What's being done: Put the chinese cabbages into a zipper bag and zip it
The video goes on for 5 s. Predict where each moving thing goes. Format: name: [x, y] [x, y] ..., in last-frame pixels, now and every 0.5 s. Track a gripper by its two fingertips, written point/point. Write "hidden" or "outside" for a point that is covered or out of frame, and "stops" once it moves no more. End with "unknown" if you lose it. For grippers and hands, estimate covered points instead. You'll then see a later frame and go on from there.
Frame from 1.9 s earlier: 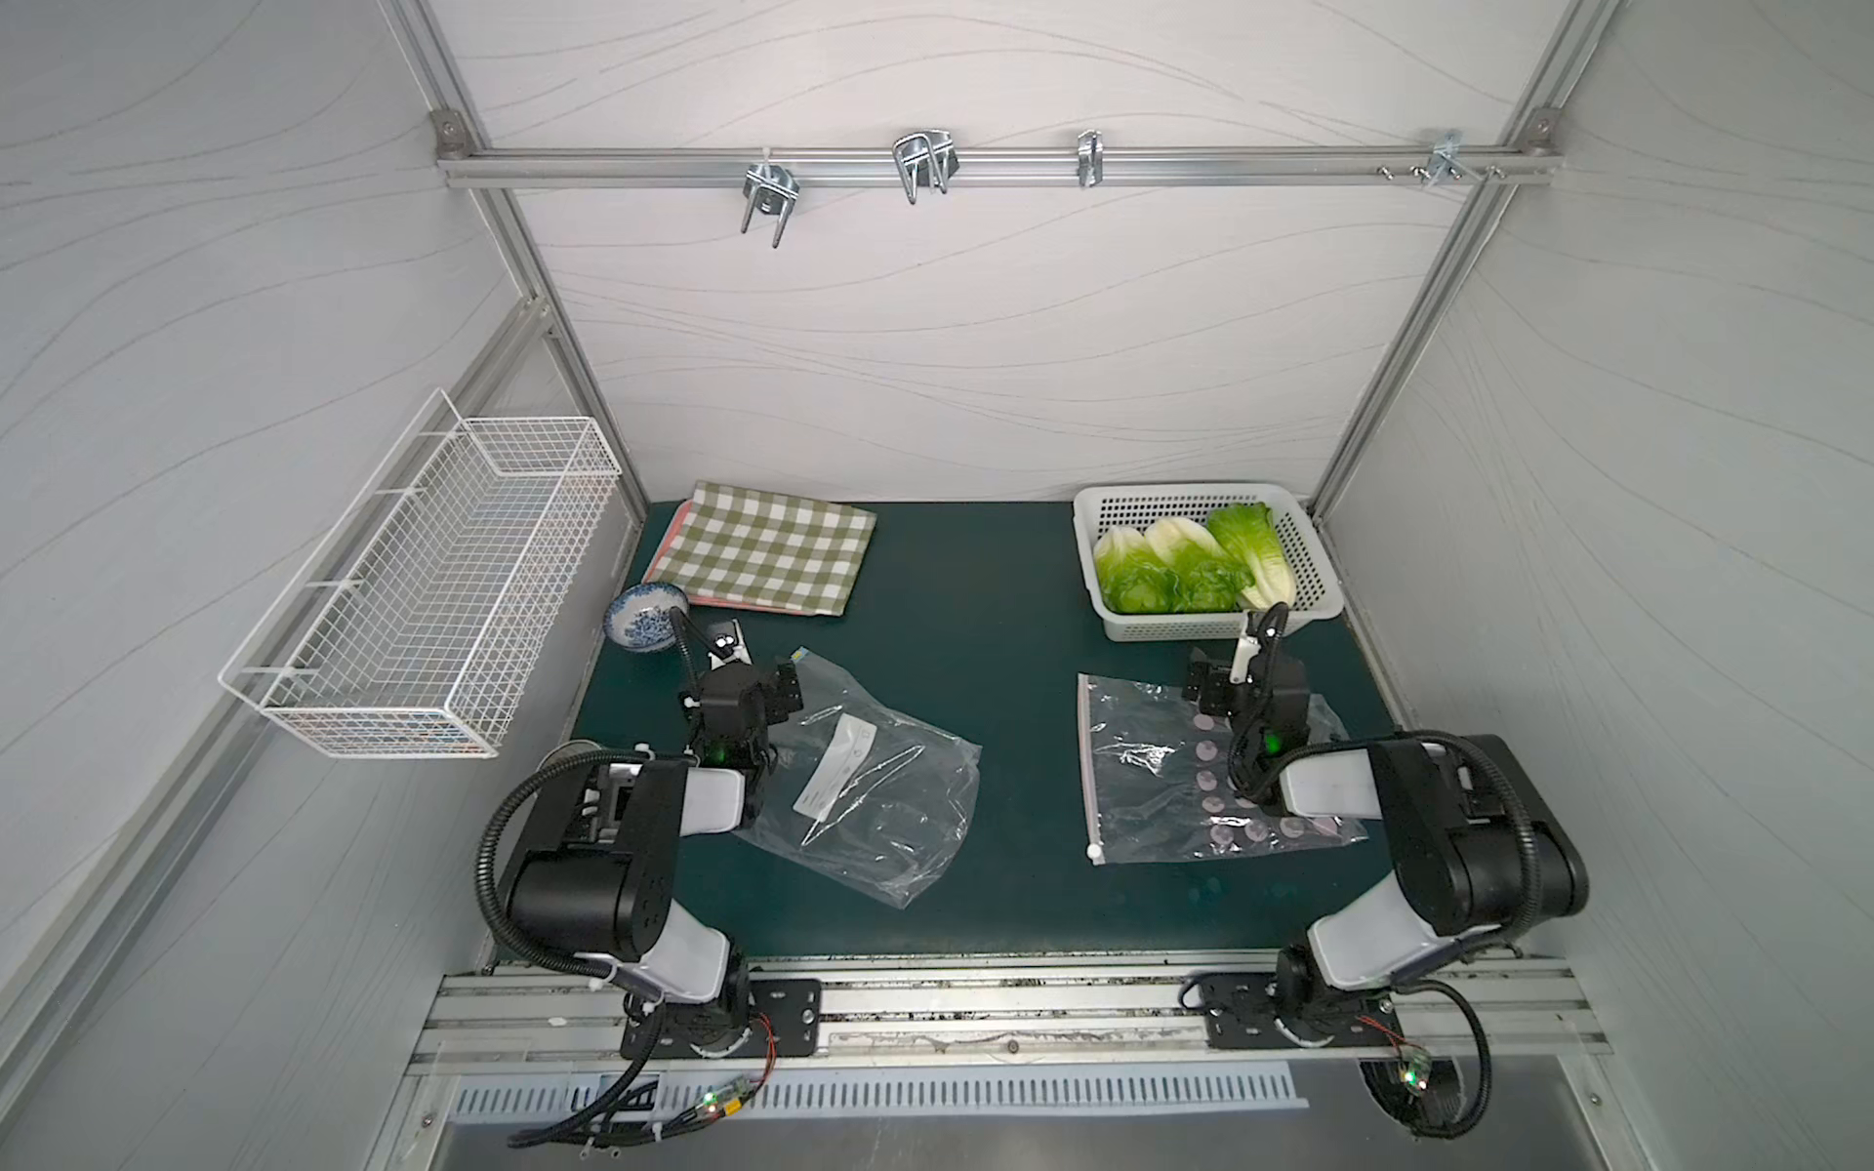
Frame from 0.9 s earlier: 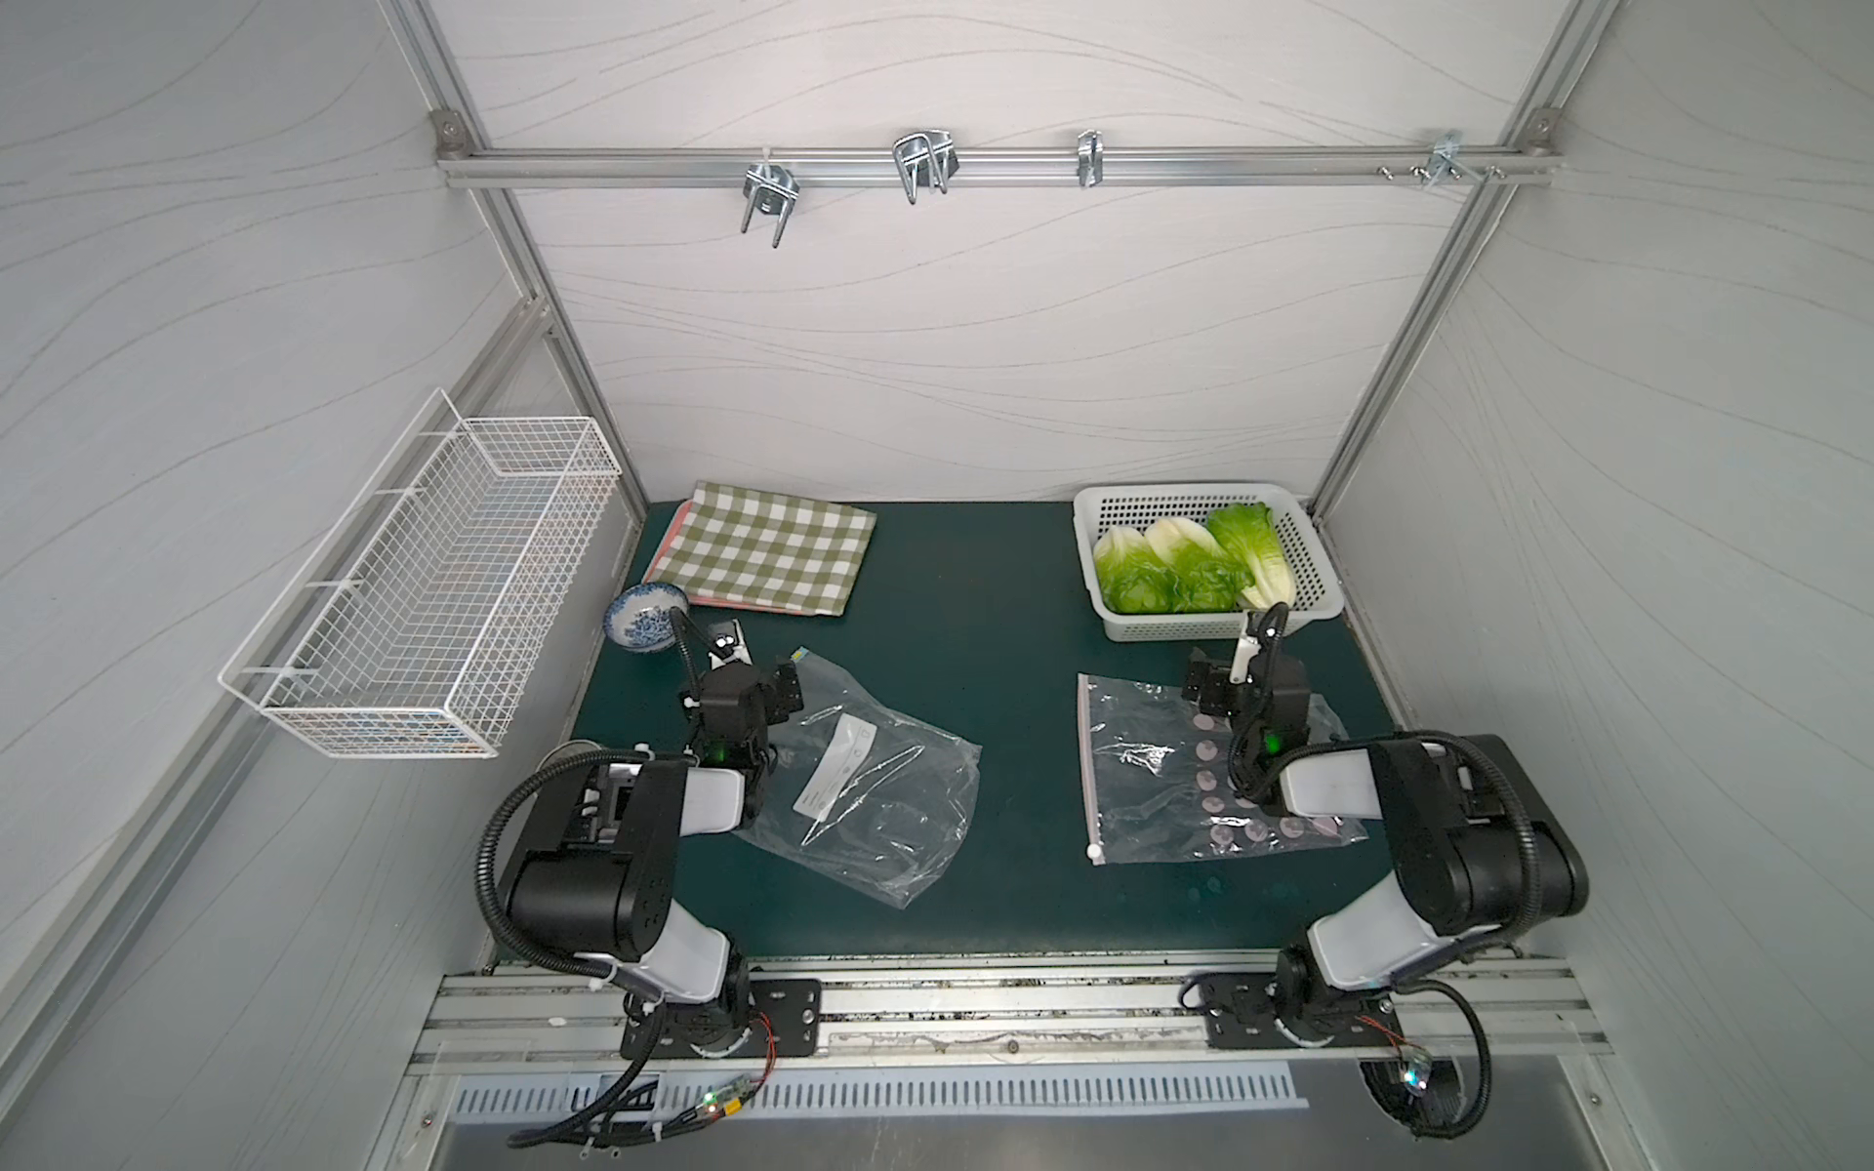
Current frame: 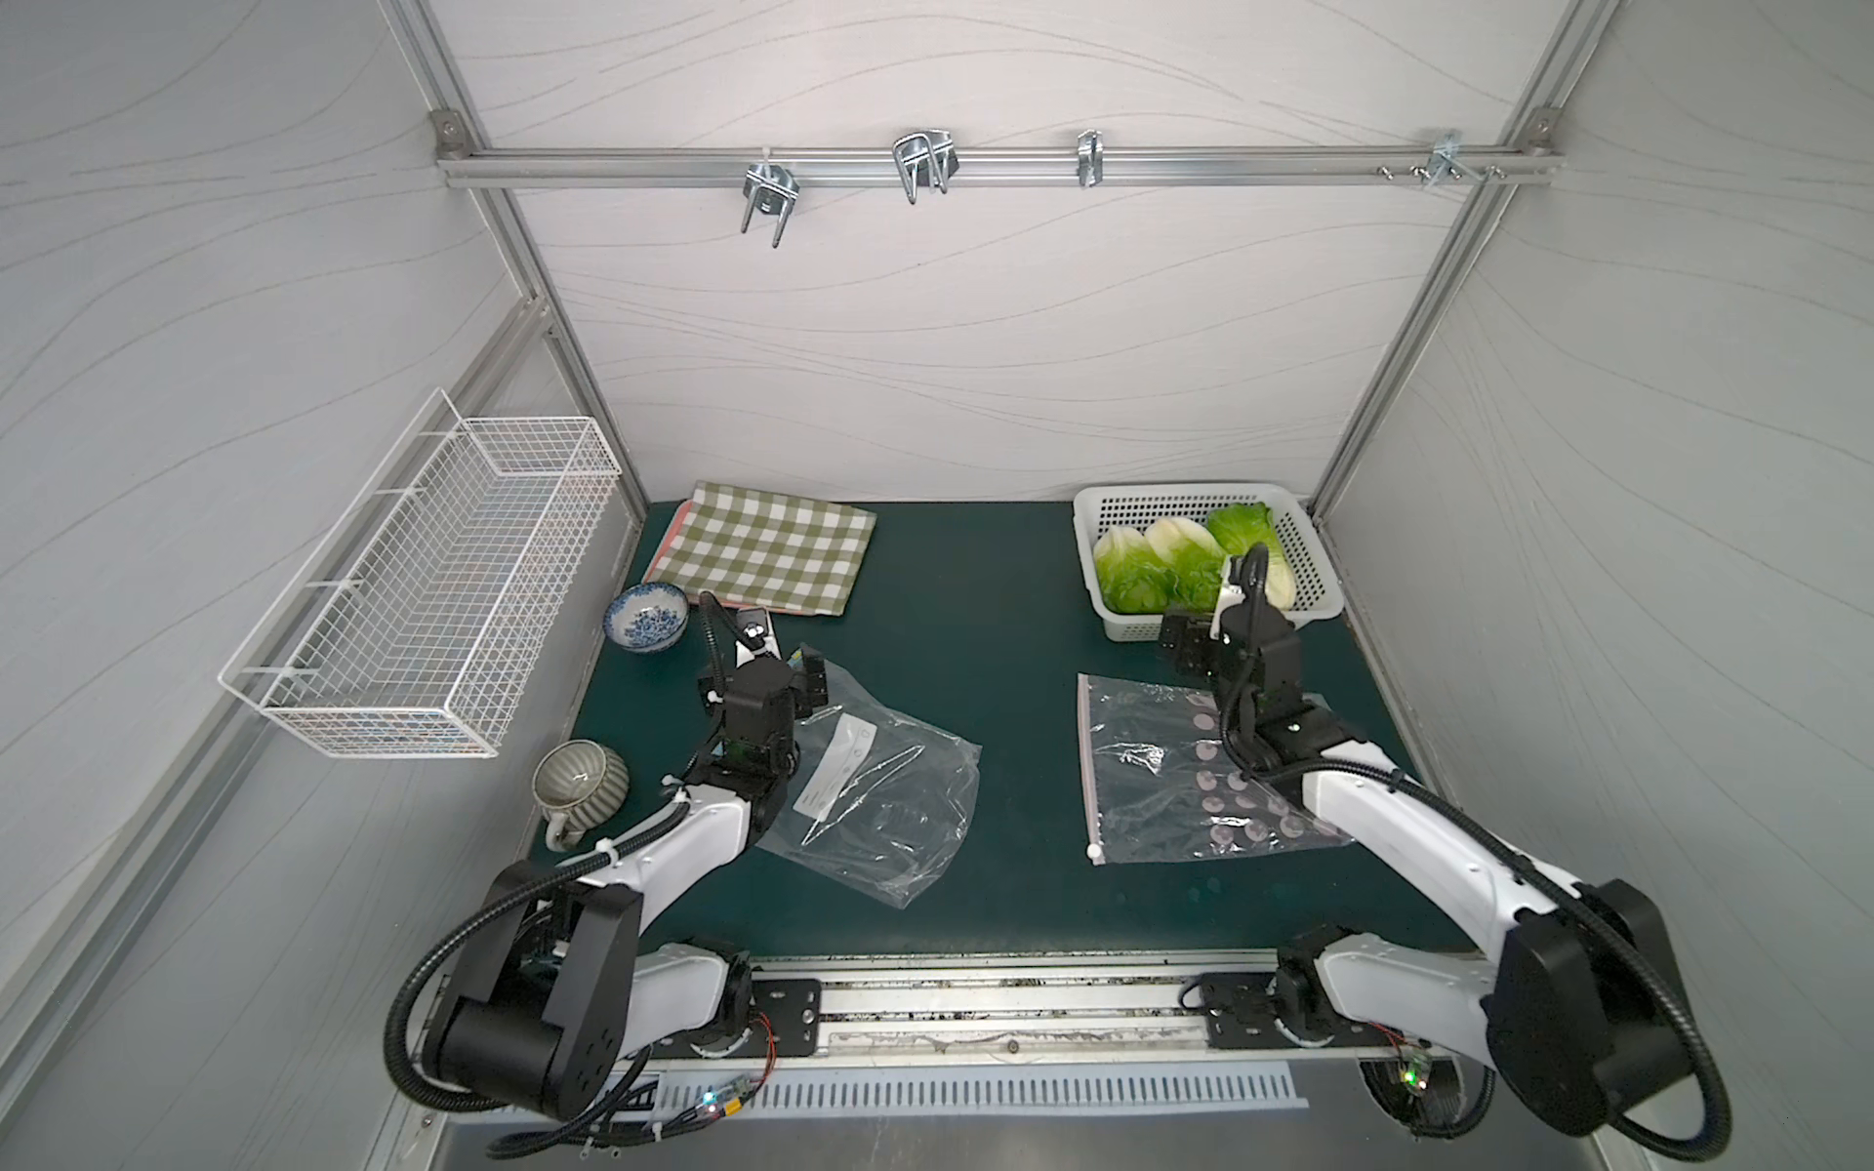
clear bag with pink dots: [1221, 767] [1221, 767] [1221, 767] [1221, 767] [1221, 767] [1235, 769] [1291, 776] stops
white plastic basket: [1206, 556] [1206, 556] [1206, 556] [1206, 556] [1206, 556] [1206, 556] [1206, 556] [1206, 556] [1198, 558] [1135, 557] [1091, 556]
chinese cabbage: [1133, 574] [1133, 574] [1133, 574] [1133, 574] [1133, 574] [1133, 574] [1133, 574] [1133, 574] [1126, 576] [1067, 577] [1022, 578]
chinese cabbage: [1195, 565] [1195, 565] [1195, 565] [1195, 565] [1195, 565] [1195, 565] [1195, 565] [1195, 565] [1189, 565] [1130, 565] [1085, 566]
chinese cabbage: [1253, 556] [1253, 556] [1253, 556] [1253, 556] [1253, 556] [1253, 556] [1253, 556] [1253, 556] [1246, 556] [1184, 551] [1139, 547]
robot's left gripper: [725, 658]/[800, 649] [718, 649]/[793, 621] [799, 683]/[857, 667] [832, 708]/[889, 696] [846, 725]/[899, 713] [849, 737]/[902, 724] [840, 734]/[894, 720] [835, 745]/[889, 732] [826, 752]/[881, 738] stops
robot's right gripper: [1177, 606]/[1254, 613] [1086, 668]/[1141, 678] [1052, 759]/[1111, 762] [1132, 748]/[1190, 772] [1070, 735]/[1127, 742] [1020, 747]/[1073, 757] [1078, 717]/[1133, 723] [1100, 577]/[1139, 580] [1074, 595]/[1097, 592] [1027, 611]/[1036, 608] [953, 605]/[993, 592]

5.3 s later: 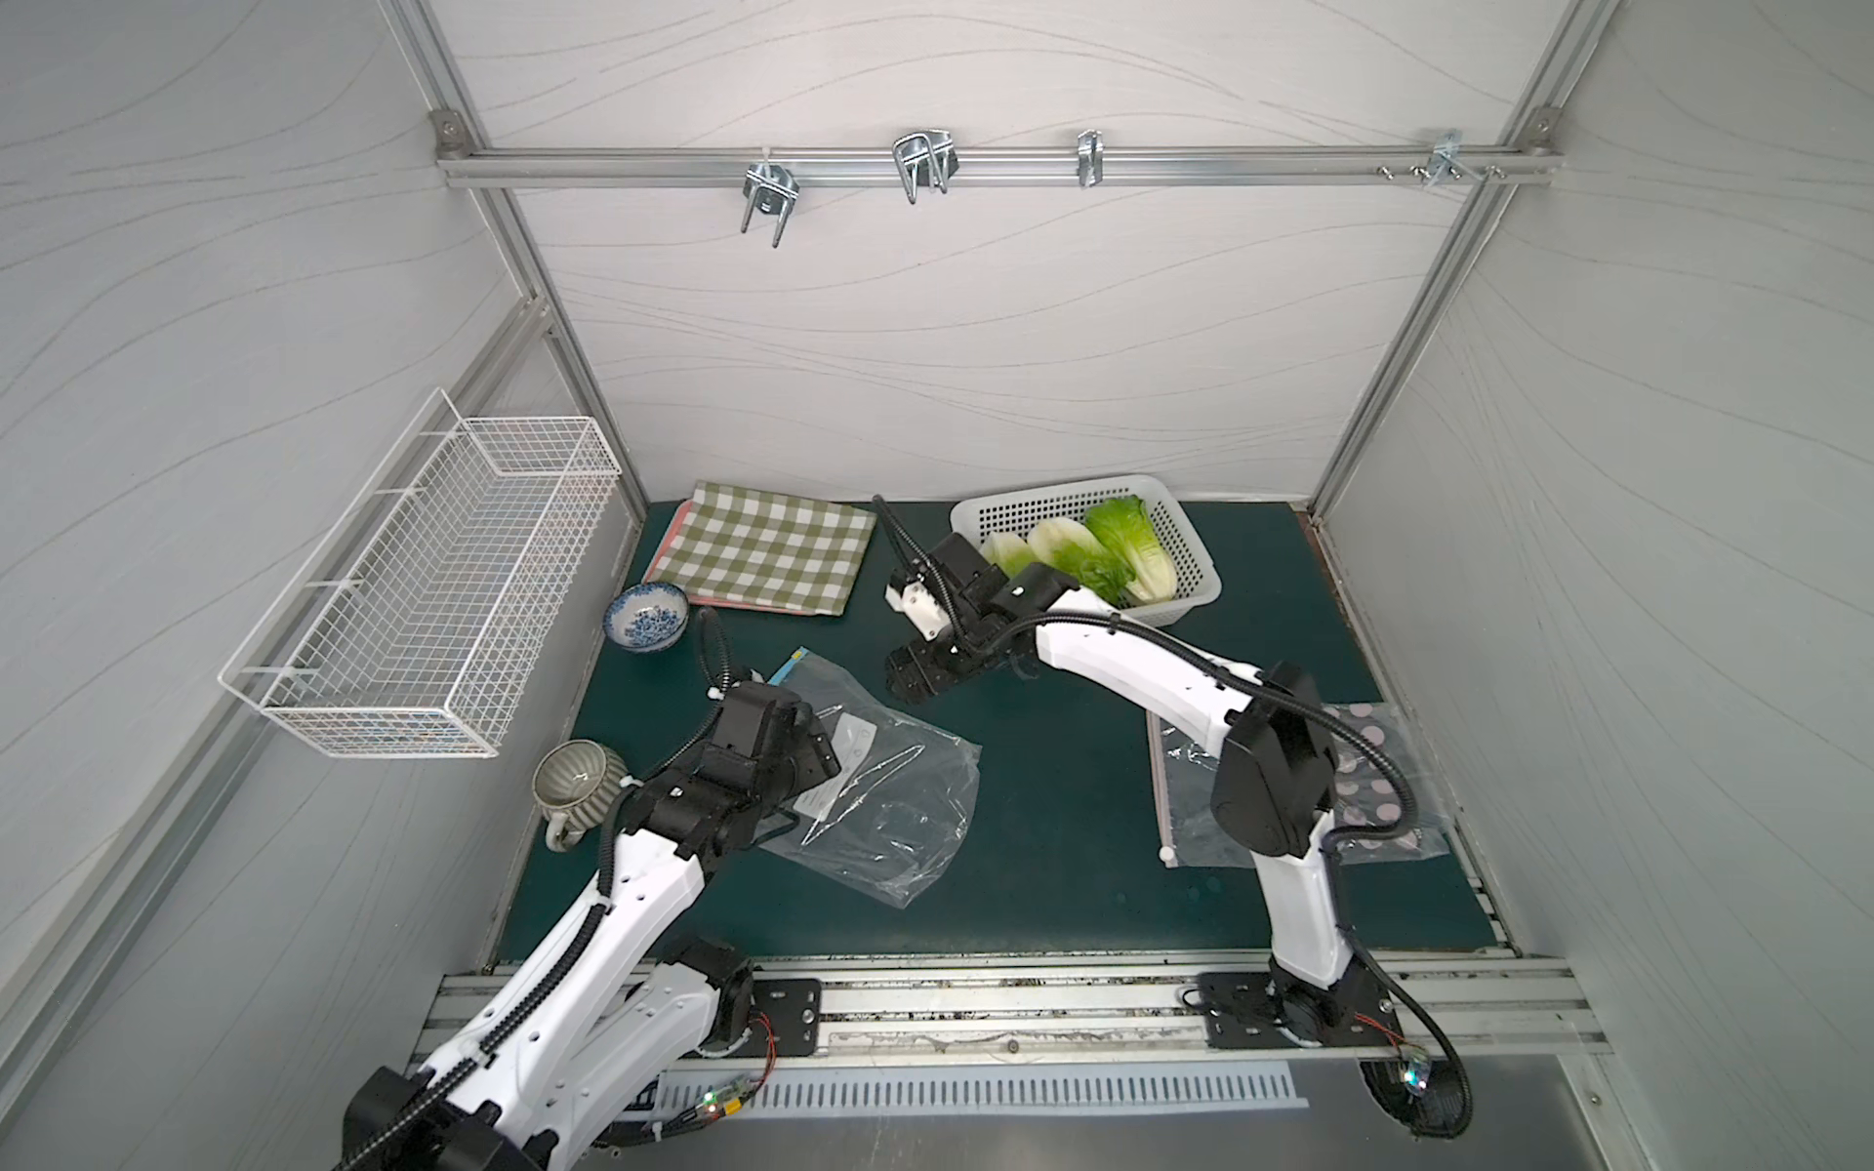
clear bag with blue zipper: [849, 776] [849, 776] [870, 741] [945, 716] [967, 733] [972, 735] [955, 704] [922, 633] [905, 624] stops
robot's left gripper: [777, 761]/[830, 739] [770, 772]/[821, 749] [775, 773]/[826, 750] [814, 768]/[861, 743] [835, 771]/[877, 748] [839, 771]/[879, 750] [825, 748]/[869, 730] [822, 648]/[869, 626] [826, 618]/[861, 575] [836, 596]/[868, 553] [842, 589]/[867, 555]
robot's right gripper: [897, 684]/[947, 656] [898, 748]/[925, 734] [918, 719]/[918, 719] [1025, 736]/[1025, 736] [1024, 720]/[1069, 738] [1007, 657]/[1050, 664] [1000, 672]/[1000, 672] [960, 626]/[960, 626] [948, 646]/[948, 646] [941, 658]/[941, 658] [937, 665]/[937, 665]

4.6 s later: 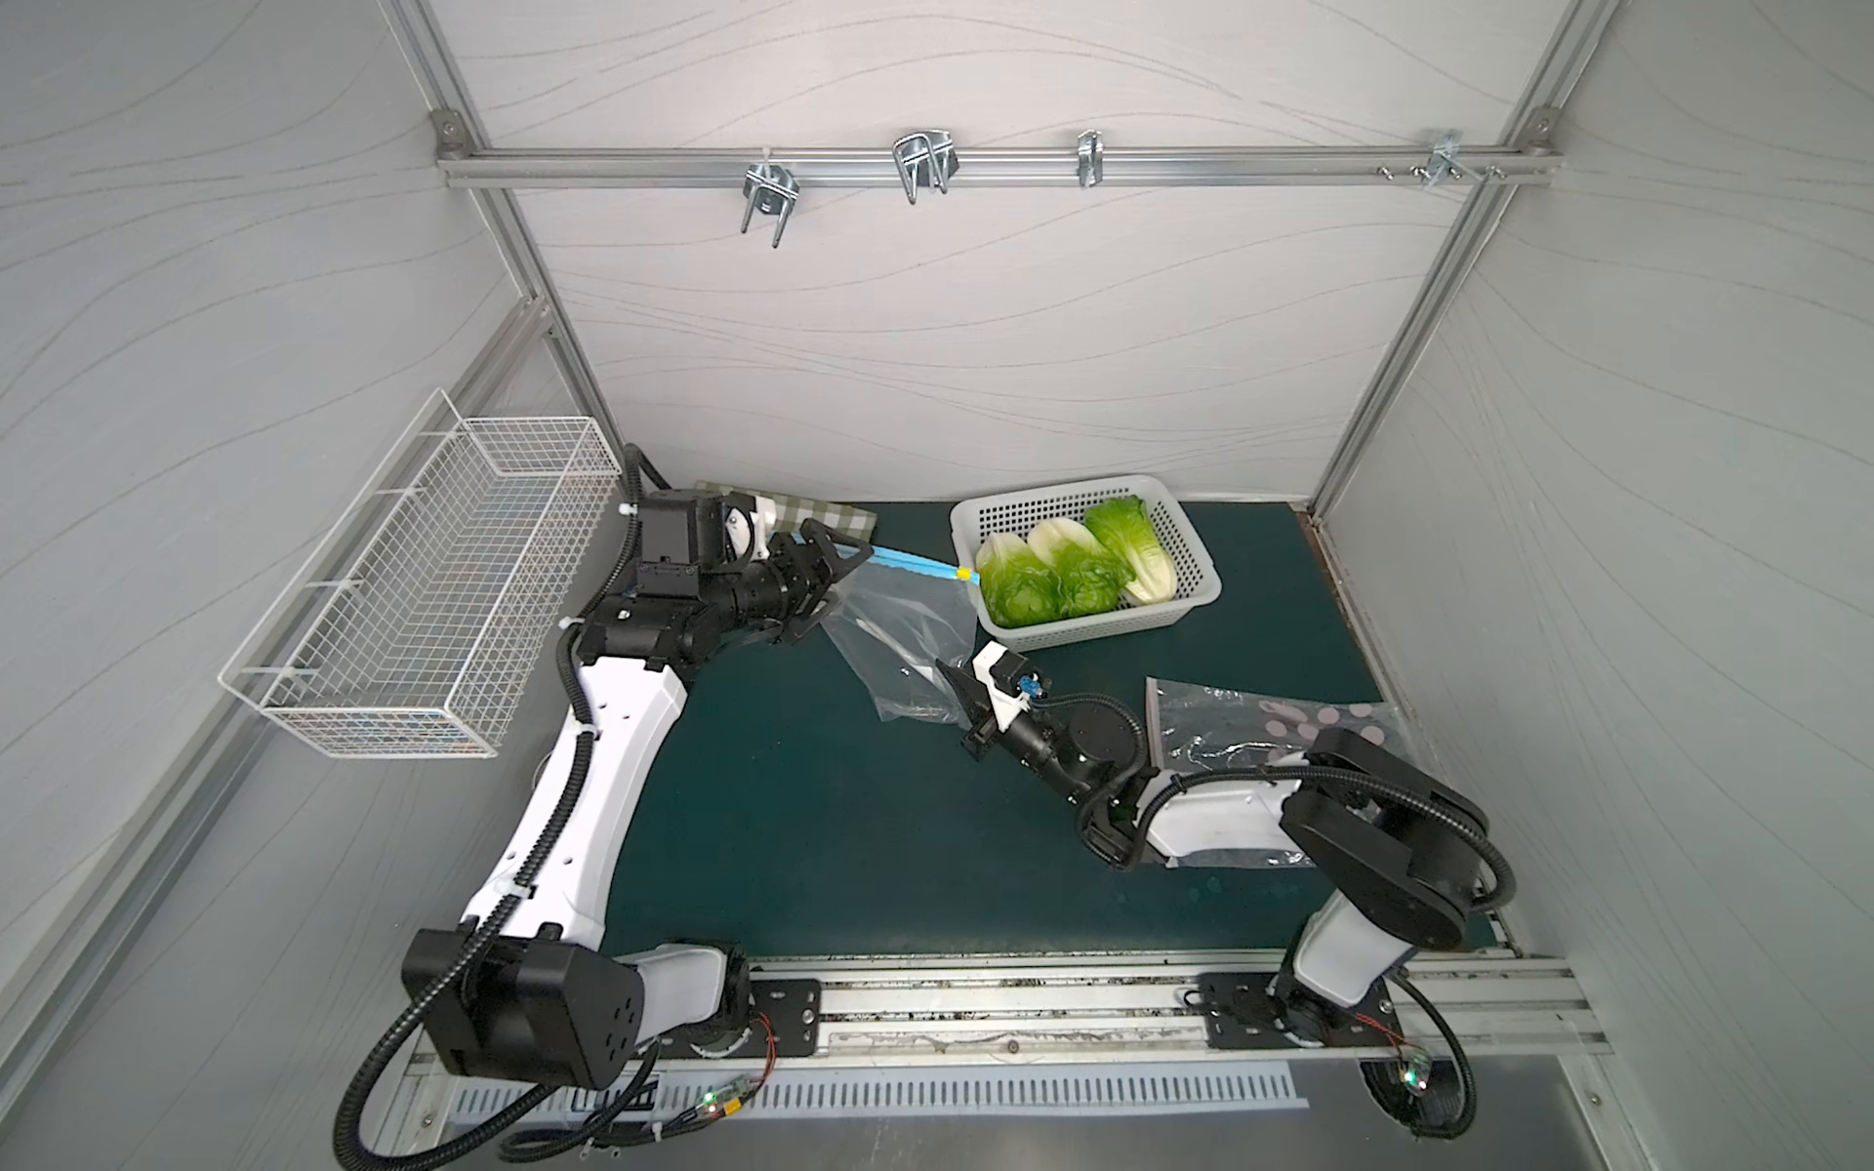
clear bag with blue zipper: [893, 624] [893, 628] [890, 628] [868, 616] [844, 614] [853, 667] [864, 723] stops
robot's left gripper: [837, 594]/[868, 550] [843, 587]/[865, 559] [851, 587]/[861, 573] [841, 571]/[842, 571] [855, 568]/[855, 568] [936, 681]/[936, 681] [944, 688]/[944, 688] [945, 692]/[945, 692] [937, 698]/[937, 698] [911, 663]/[911, 663] [935, 688]/[935, 688]
robot's right gripper: [940, 661]/[940, 661] [937, 666]/[937, 666] [934, 671]/[934, 671] [926, 694]/[950, 669] [992, 620]/[1026, 608] [964, 671]/[997, 671] [952, 690]/[983, 696] [960, 685]/[987, 690] [963, 693]/[972, 694] [986, 714]/[994, 713] [1014, 623]/[1042, 626]

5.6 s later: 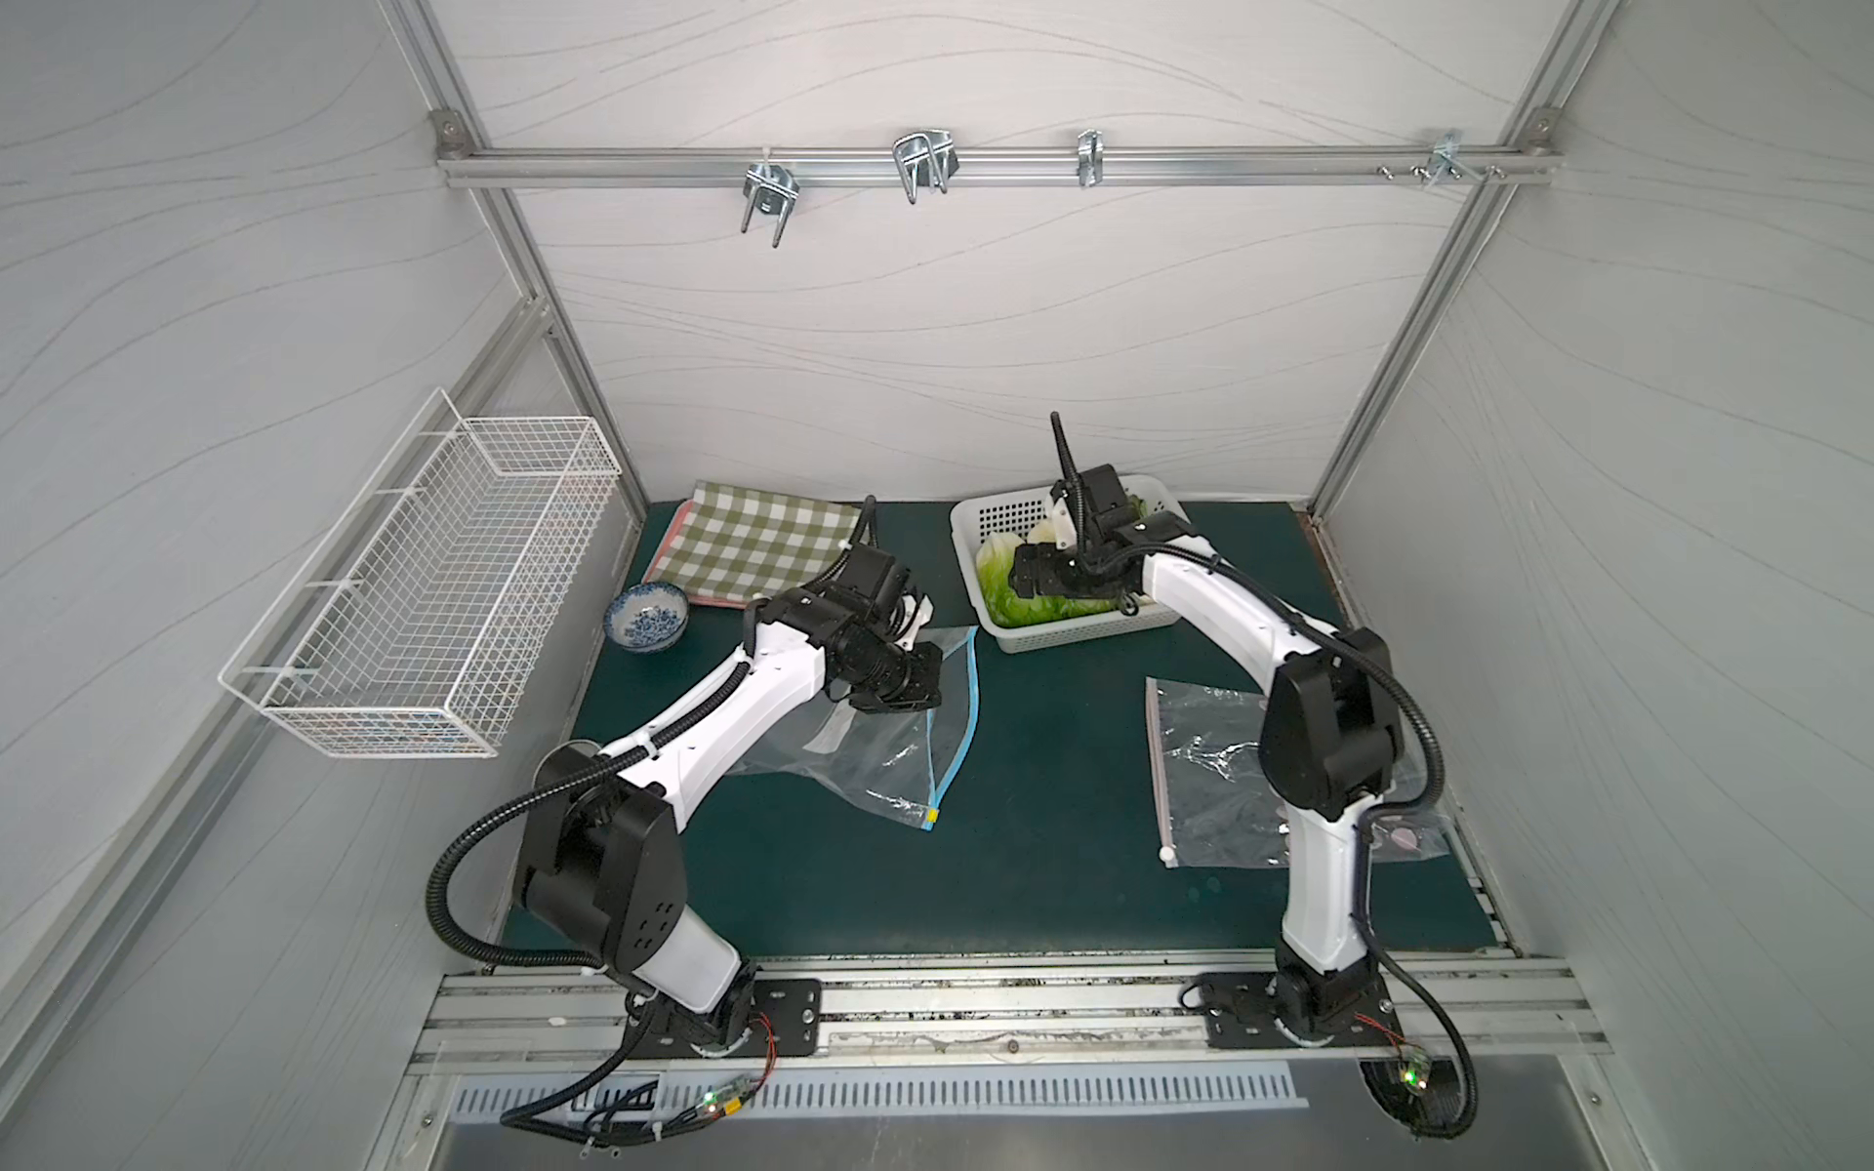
clear bag with blue zipper: [864, 726] [862, 728] [858, 726] [854, 720] [859, 719] [863, 717] [882, 717] [902, 718] [924, 720] stops
chinese cabbage: [1013, 580] [1013, 575] [1013, 549] [1009, 541] [995, 645] [982, 748] [982, 742] [983, 726] [979, 707] [959, 722] [935, 735]
robot's left gripper: [940, 700]/[940, 700] [939, 703]/[939, 703] [937, 702]/[938, 702] [916, 692]/[916, 692] [912, 689]/[912, 689] [926, 684]/[926, 684] [949, 693]/[949, 693] [960, 708]/[961, 708] [983, 713]/[984, 713] [1004, 690]/[1004, 690] [984, 674]/[984, 674]
robot's right gripper: [1012, 581]/[1067, 581] [995, 598]/[1043, 590] [1016, 582]/[1024, 581] [1026, 555]/[1030, 555] [1021, 737]/[1024, 736] [999, 766]/[1002, 765] [990, 766]/[992, 765] [992, 718]/[994, 719] [985, 696]/[986, 699] [973, 703]/[975, 705] [957, 702]/[979, 714]

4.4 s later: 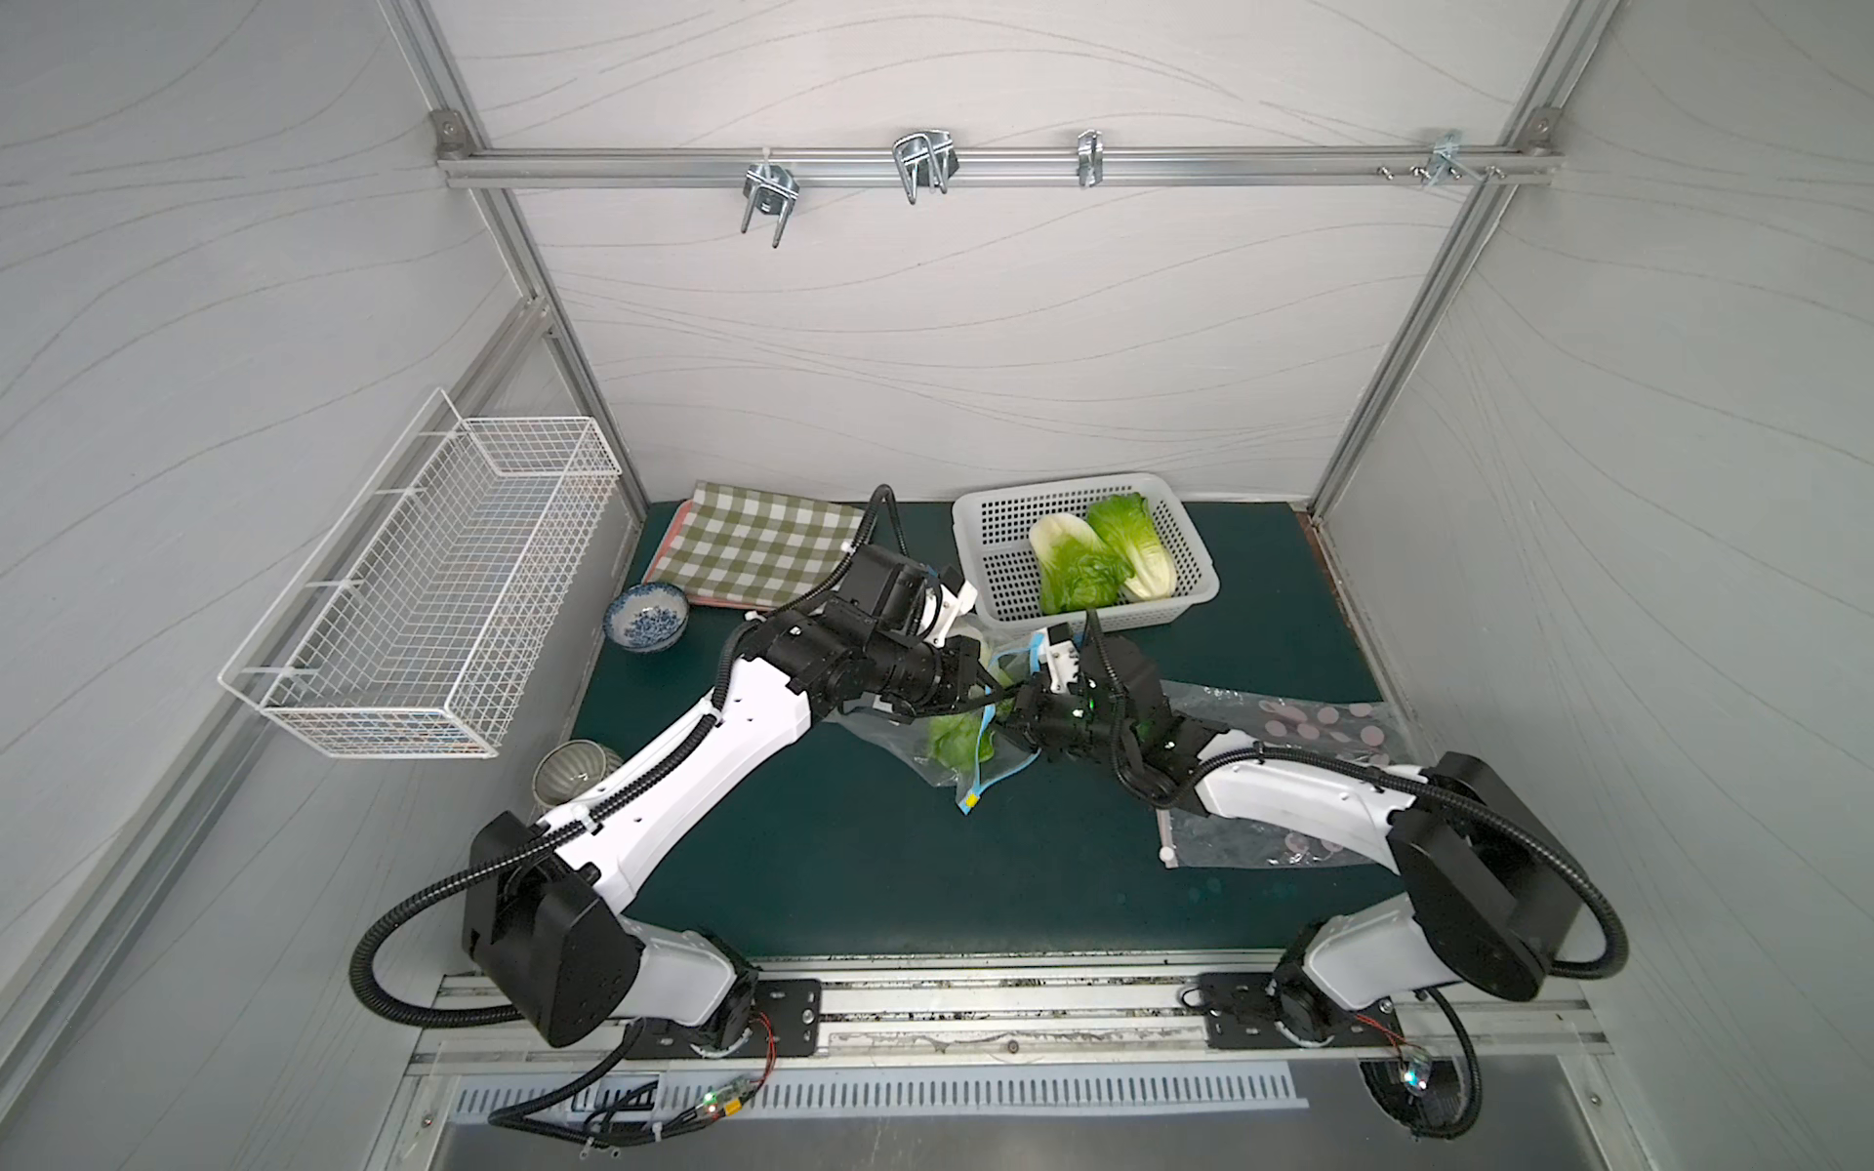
clear bag with blue zipper: [931, 720] [925, 717] [925, 719] [925, 720] [925, 679] [922, 706] [918, 733] [919, 746] stops
chinese cabbage: [963, 720] [934, 735] [939, 734] [944, 732] [928, 703] [923, 728] [919, 754] stops
robot's left gripper: [1001, 693]/[1001, 693] [991, 674]/[991, 674] [976, 680]/[976, 680] [976, 681]/[977, 681] [942, 656]/[942, 656] [898, 621]/[899, 620] [930, 660]/[930, 660] [961, 670]/[962, 670] [957, 685]/[957, 685] stops
robot's right gripper: [972, 705]/[974, 708] [955, 700]/[976, 712] [1026, 681]/[1053, 690] [1025, 732]/[1048, 733] [953, 646]/[953, 646] [916, 637]/[916, 637] [983, 692]/[983, 692] [1099, 559]/[1144, 573] [1053, 552]/[1109, 547] [1055, 582]/[1087, 576] [1051, 552]/[1060, 552]

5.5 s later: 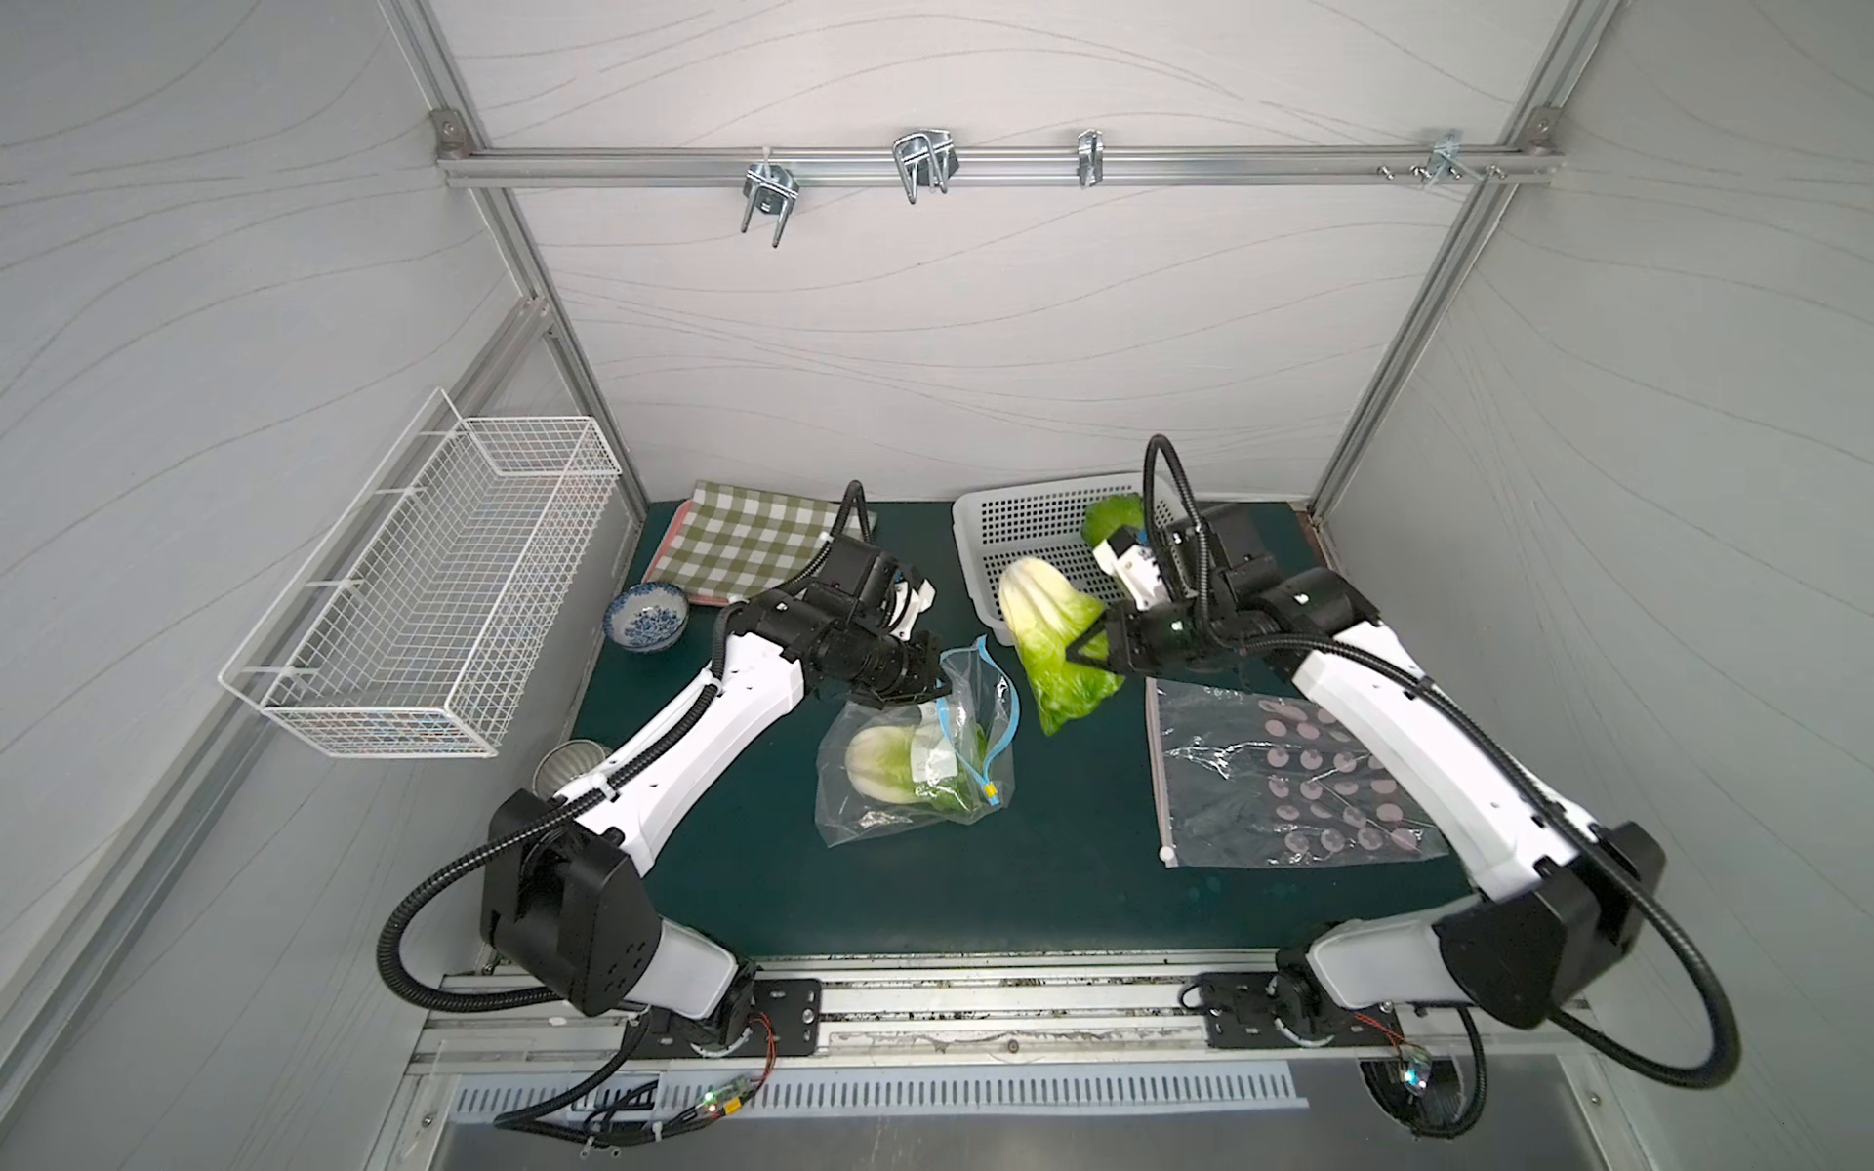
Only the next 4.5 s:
clear bag with blue zipper: [917, 749] [919, 749] [922, 769] [925, 756] [932, 742] [937, 730] [937, 723] stops
chinese cabbage: [1057, 641] [1046, 812] [1059, 793] [1024, 758] [1019, 742] [1015, 728] [1013, 720] [1016, 715] [1019, 704] [1014, 694]
robot's left gripper: [951, 688]/[951, 688] [989, 693]/[989, 693] [1015, 751]/[1015, 751] [1030, 747]/[1031, 747] [1023, 753]/[1046, 759] [935, 803]/[964, 818] [953, 763]/[978, 791] [959, 758]/[963, 764] [976, 782]/[980, 788] [992, 791]/[996, 797]
robot's right gripper: [1069, 652]/[1077, 652] [1058, 813]/[1064, 815] [1070, 786]/[1074, 792] [1037, 748]/[1041, 754] [1027, 742]/[1030, 749] [1033, 718]/[1035, 726] [1031, 715]/[1033, 723] [1029, 712]/[1031, 720] [1039, 692]/[1040, 700] [1025, 714]/[1030, 724]

